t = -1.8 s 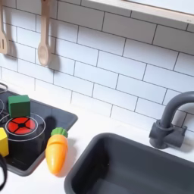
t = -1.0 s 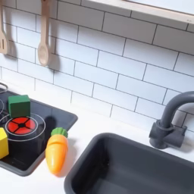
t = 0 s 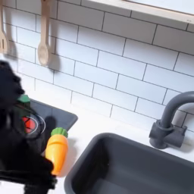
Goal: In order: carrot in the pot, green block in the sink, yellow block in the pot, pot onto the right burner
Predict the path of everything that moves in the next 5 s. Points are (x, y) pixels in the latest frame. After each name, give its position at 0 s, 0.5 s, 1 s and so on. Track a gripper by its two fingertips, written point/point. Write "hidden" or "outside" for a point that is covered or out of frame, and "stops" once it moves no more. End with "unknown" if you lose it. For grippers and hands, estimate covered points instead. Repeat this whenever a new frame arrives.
orange toy carrot: (57, 152) (57, 152) (57, 152) (57, 152) (57, 152) (51, 148) (41, 136) (24, 112) (7, 88) (1, 74) hidden
gripper: outside (39, 174)/(74, 179) (52, 161)/(84, 163) (51, 156)/(81, 154) (52, 157)/(79, 156) (51, 159)/(70, 158) (31, 141)/(51, 139) outside/(19, 114) outside/(10, 85) outside/(7, 72) outside

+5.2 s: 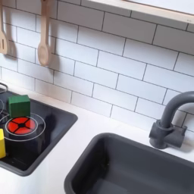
gripper: outside outside outside outside outside/(17, 74) (10, 86)/(34, 83) (13, 89)/(38, 85) (15, 94)/(39, 91) (18, 104)/(41, 102) (17, 109)/(40, 107) (17, 114)/(39, 111)

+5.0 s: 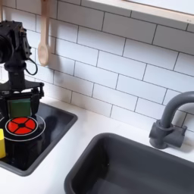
green block: (19, 106) (20, 108) (48, 124) (68, 130) (87, 136) (100, 157) (109, 176) (108, 175) (106, 169) (110, 173) (115, 184)
gripper: (17, 114)/(39, 111) (19, 116)/(38, 114) (44, 130)/(63, 129) (62, 136)/(82, 136) (85, 143)/(106, 144) (101, 161)/(122, 165) (103, 185)/(126, 191) (102, 179)/(123, 185) (102, 173)/(122, 178) (102, 175)/(125, 180) (102, 163)/(129, 169)

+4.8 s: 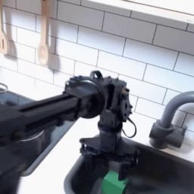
gripper: (101, 170)/(127, 177) (102, 149)/(130, 155) (77, 139)/(107, 142) (46, 141)/(78, 141) (10, 136)/(42, 132) (4, 131)/(37, 129) outside/(27, 133) outside/(21, 140) outside/(19, 142) outside/(7, 147) outside/(1, 154)

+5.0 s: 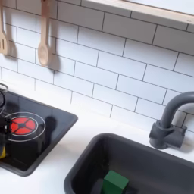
yellow block: (1, 144) (1, 144) (1, 143) (1, 143) (2, 142) (1, 124) (1, 106) hidden hidden hidden hidden
gripper: outside/(1, 154) outside/(4, 156) outside/(10, 152) outside/(14, 149) outside/(15, 147) outside/(16, 137) outside/(5, 103) outside outside outside outside

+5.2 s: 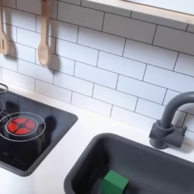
silver metal pot: (2, 88) (2, 88) (2, 88) (1, 89) (1, 90) (1, 90) (1, 92) (0, 92) (1, 107) (2, 122) (5, 124)
gripper: outside outside outside outside outside/(1, 119) outside/(1, 118) outside outside (2, 114)/(2, 114) (26, 126)/(27, 126) (39, 128)/(40, 128)

